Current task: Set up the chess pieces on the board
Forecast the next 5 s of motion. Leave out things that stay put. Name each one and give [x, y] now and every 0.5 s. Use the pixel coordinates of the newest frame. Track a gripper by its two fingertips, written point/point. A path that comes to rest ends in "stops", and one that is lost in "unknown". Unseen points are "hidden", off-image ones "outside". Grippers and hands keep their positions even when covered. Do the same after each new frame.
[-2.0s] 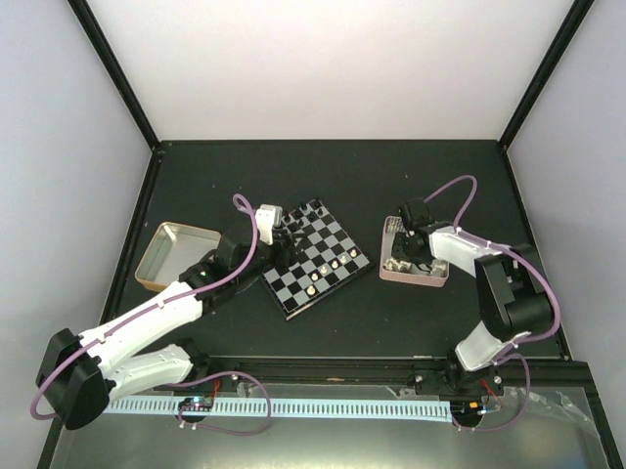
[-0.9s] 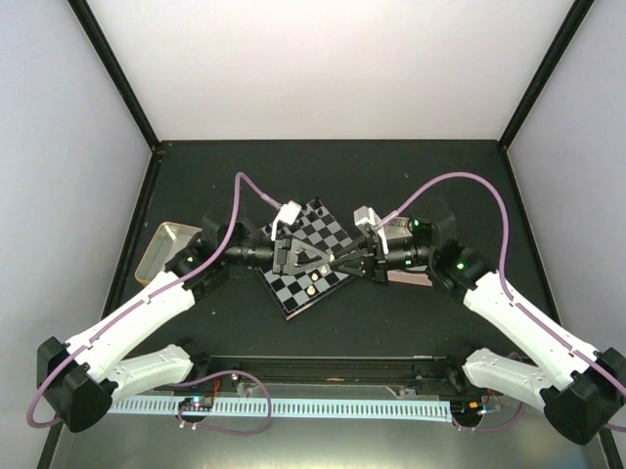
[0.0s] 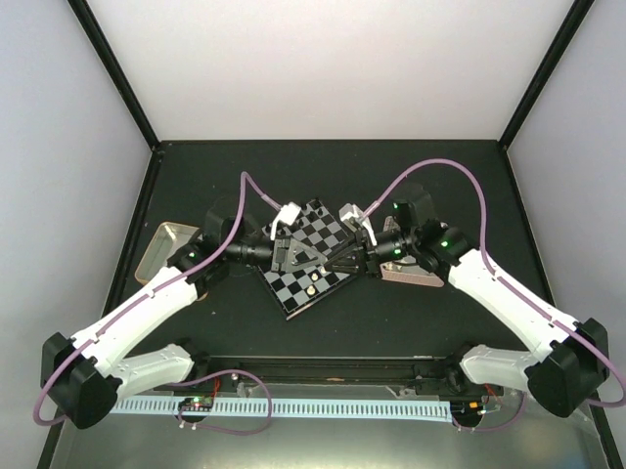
white chess piece: [326, 260] [322, 261] [302, 266] hidden hidden hidden hidden [302, 295] stops
left gripper: [326, 257]/[325, 262] [324, 258]/[323, 263] [301, 262]/[299, 268] [298, 283]/[295, 289] [300, 293]/[296, 299] [303, 293]/[298, 299] [301, 283]/[296, 296] [298, 267]/[291, 289] [295, 261]/[287, 285] [292, 254]/[283, 281] [292, 254]/[284, 280]
right gripper: [327, 258]/[327, 265] [325, 257]/[323, 269] [333, 248]/[330, 262] [345, 245]/[344, 260] [349, 243]/[349, 259] [348, 242]/[348, 258] [368, 243]/[371, 257] [403, 245]/[410, 254] [406, 246]/[414, 254] stops

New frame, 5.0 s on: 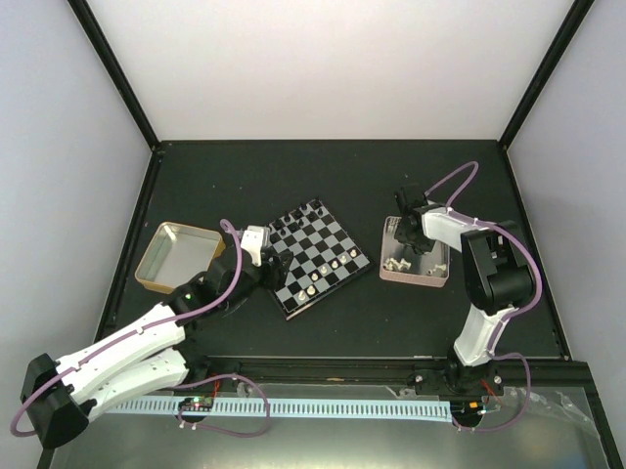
white chess pawn: hidden hidden hidden [343, 233] [324, 247] [321, 254] [313, 258] [289, 284] hidden hidden [283, 292]
left gripper: [292, 254]/[284, 280] [292, 254]/[284, 280] [304, 247]/[297, 264] [316, 242]/[311, 252] [326, 249]/[325, 255] [322, 251]/[321, 256] [312, 254]/[310, 260] [288, 281]/[285, 287] [287, 285]/[283, 291] [285, 288]/[281, 294] [288, 271]/[282, 289]
right gripper: [410, 247]/[418, 253] [416, 251]/[422, 257] [379, 239]/[381, 245] [345, 232]/[344, 239] [327, 246]/[327, 253] [326, 251]/[325, 259] [329, 247]/[325, 267] [333, 245]/[336, 260] [333, 244]/[336, 259] [334, 243]/[336, 258] [376, 231]/[378, 247]

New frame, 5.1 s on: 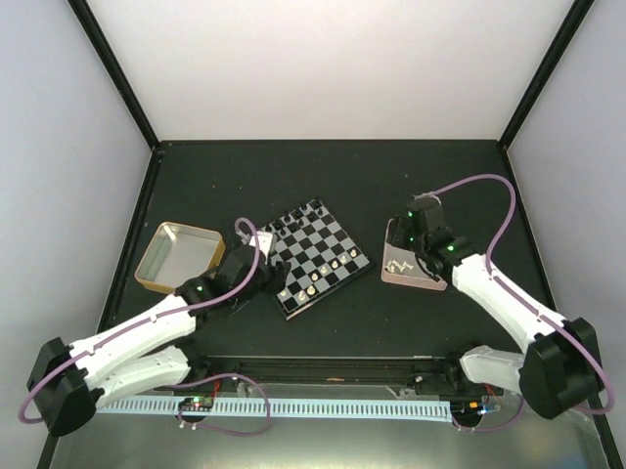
white chess piece: hidden hidden hidden hidden hidden [331, 234] [319, 241] [315, 244] [317, 246] [317, 252] [308, 269]
left gripper: [290, 265]/[283, 286] [289, 258]/[281, 281] [289, 258]/[281, 281] [297, 251]/[290, 270] [307, 244]/[300, 258] [316, 238]/[310, 247] [316, 235]/[311, 243] [318, 240]/[315, 245] [318, 243]/[316, 248] [315, 248]/[313, 253] [307, 264]/[305, 270]
right gripper: [391, 227]/[392, 243] [415, 252]/[427, 260] [423, 259]/[431, 264] [394, 251]/[399, 256] [364, 242]/[366, 248] [333, 234]/[334, 241] [322, 240]/[321, 246] [316, 242]/[315, 249] [317, 241]/[314, 251] [324, 236]/[316, 256] [339, 230]/[334, 252]

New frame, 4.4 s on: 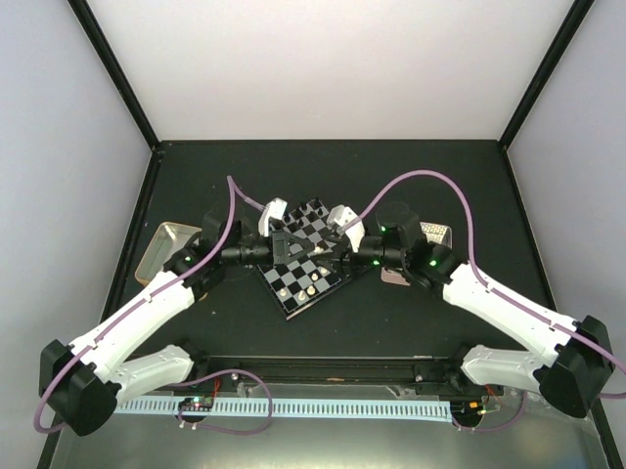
white chess piece: [318, 250] [309, 266] [301, 283] hidden [349, 274] [352, 265] stops
left gripper: [316, 245]/[314, 251] [308, 262]/[306, 267] [301, 278]/[298, 284] [327, 268]/[322, 274] [349, 267]/[343, 272] [355, 261]/[349, 265] [354, 261]/[347, 265] [338, 254]/[332, 265] [322, 247]/[317, 265] [314, 244]/[309, 265] [313, 243]/[306, 264]
right gripper: [322, 236]/[313, 257] [336, 231]/[331, 252] [351, 225]/[350, 248] [391, 229]/[389, 248] [412, 233]/[409, 252] [417, 232]/[413, 253] [421, 231]/[417, 252] [419, 234]/[421, 251] [416, 239]/[425, 250] [417, 244]/[428, 253] [421, 251]/[430, 257]

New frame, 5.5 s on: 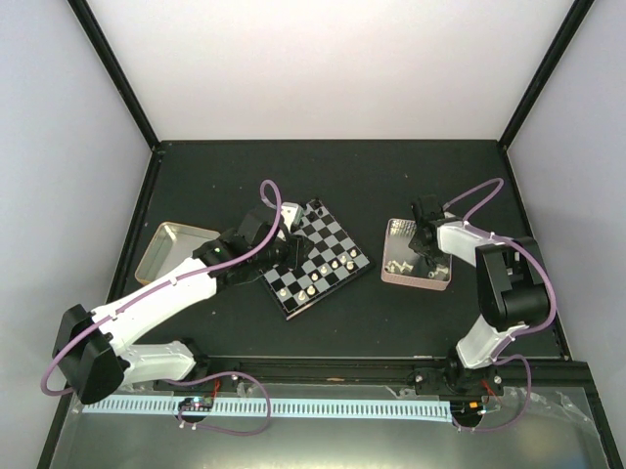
white chess pawn: hidden hidden [345, 230] [338, 242] [336, 250] [333, 253] [344, 240] hidden hidden hidden hidden
left gripper: [311, 242]/[304, 264] [313, 241]/[306, 262] [323, 233]/[316, 244] [332, 238]/[328, 244] [337, 245]/[335, 250] [334, 248]/[331, 253] [343, 236]/[340, 241] [335, 250]/[330, 255] [310, 276]/[304, 280] stops
right gripper: [424, 258]/[432, 262] [408, 239]/[412, 245] [359, 230]/[360, 237] [340, 241]/[340, 248] [337, 248]/[337, 255] [345, 240]/[337, 257] [380, 234]/[380, 259] [398, 236]/[398, 262] [402, 243]/[400, 265] stops

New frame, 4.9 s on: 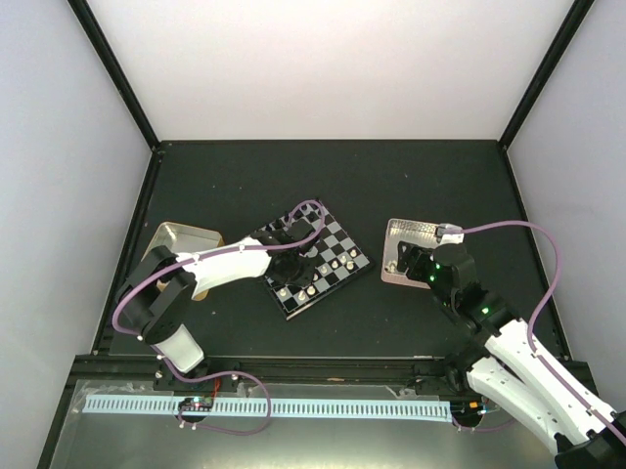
left gripper: [307, 279]/[300, 284] [305, 258]/[299, 273] [304, 241]/[298, 263] [301, 244]/[295, 266] stops
right gripper: [400, 244]/[398, 268] [406, 245]/[402, 267] [412, 243]/[408, 265] [412, 224]/[420, 246] [411, 209]/[429, 231] [410, 211]/[428, 231] [408, 214]/[427, 231] [407, 216]/[426, 231] [408, 215]/[426, 230] [397, 220]/[414, 234] [383, 232]/[394, 246]

